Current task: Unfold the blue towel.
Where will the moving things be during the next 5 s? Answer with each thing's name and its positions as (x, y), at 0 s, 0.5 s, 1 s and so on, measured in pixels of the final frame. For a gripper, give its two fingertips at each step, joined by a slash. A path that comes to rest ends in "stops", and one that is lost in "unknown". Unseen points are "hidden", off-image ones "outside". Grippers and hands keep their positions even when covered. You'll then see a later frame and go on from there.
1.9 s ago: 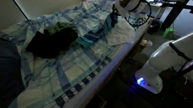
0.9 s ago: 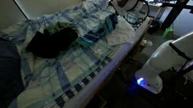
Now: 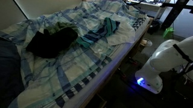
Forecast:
gripper: outside outside (90, 7)/(81, 0) (91, 16)/(82, 11) (97, 22)/(89, 18) (103, 21)/(94, 18) (103, 21)/(94, 18) (104, 25)/(96, 20) (103, 31)/(96, 26) (102, 33)/(95, 29) (103, 34)/(97, 30)

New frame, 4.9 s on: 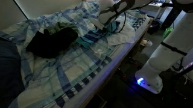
gripper: (103, 34)/(96, 30) (103, 34)/(98, 31) (102, 33)/(100, 32) (103, 36)/(99, 33) (103, 33)/(99, 31) (102, 33)/(99, 31) (104, 35)/(98, 32) (104, 35)/(98, 32) (104, 36)/(98, 33) (105, 37)/(100, 35) (103, 36)/(102, 35)

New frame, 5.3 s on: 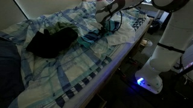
gripper: (102, 35)/(102, 35) (104, 35)/(100, 33) (102, 34)/(101, 34) (103, 34)/(99, 32) (102, 34)/(100, 33) (101, 32)/(101, 32) (101, 31)/(100, 31) (101, 31)/(101, 31) (103, 27)/(102, 27) (107, 25)/(107, 25) (112, 29)/(112, 29)

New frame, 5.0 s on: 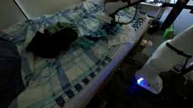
blue striped towel: (100, 34) (100, 35) (101, 35) (102, 36) (106, 39) (109, 37) (110, 38) stops
gripper: (112, 29)/(112, 29) (113, 30)/(113, 30) (116, 30)/(116, 30) (121, 33)/(121, 33) (129, 35)/(129, 35) (135, 32)/(135, 32) (138, 33)/(135, 32) (138, 33)/(131, 32) (129, 34)/(122, 31) (122, 37)/(116, 34) (119, 38)/(113, 35)

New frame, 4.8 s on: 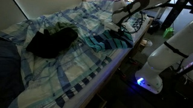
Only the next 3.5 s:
gripper: (120, 38)/(114, 35) (117, 36)/(114, 35) (117, 35)/(117, 34) (121, 33)/(121, 33) (126, 32)/(126, 32) (128, 34)/(126, 33) (129, 34)/(124, 30) (128, 30)/(121, 26)

